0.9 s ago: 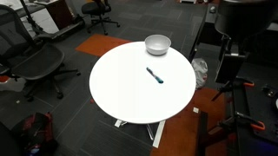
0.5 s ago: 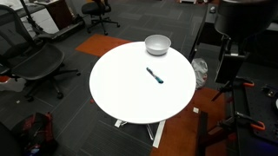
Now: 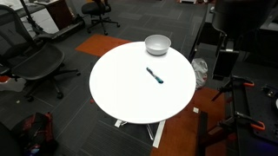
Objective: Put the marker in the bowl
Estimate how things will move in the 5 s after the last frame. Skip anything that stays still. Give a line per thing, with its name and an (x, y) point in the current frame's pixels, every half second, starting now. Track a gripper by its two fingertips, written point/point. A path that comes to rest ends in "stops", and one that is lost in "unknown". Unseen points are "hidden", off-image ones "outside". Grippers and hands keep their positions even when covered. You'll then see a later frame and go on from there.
gripper: (222, 54)/(217, 78) (209, 57)/(197, 77) (197, 65)/(181, 79) (186, 69)/(169, 79) (178, 65)/(161, 72) (171, 66)/(155, 72) (165, 69)/(151, 76) (162, 70)/(148, 76) (159, 69)/(145, 74) (157, 71)/(145, 75) (154, 73)/(149, 75)

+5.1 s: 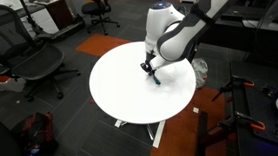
teal marker: (153, 76) (153, 71) (158, 58) (164, 44) (164, 41) (164, 38) (161, 37) (158, 44) (156, 46) stops
gripper: (153, 73)/(150, 74) (152, 69)/(150, 70) (157, 55)/(154, 56) (164, 42)/(161, 42) (165, 40)/(162, 40) (164, 36)/(161, 36) (162, 34)/(159, 34) (163, 35)/(154, 35) (165, 31)/(151, 31) (170, 22)/(155, 22) (183, 11)/(167, 12)

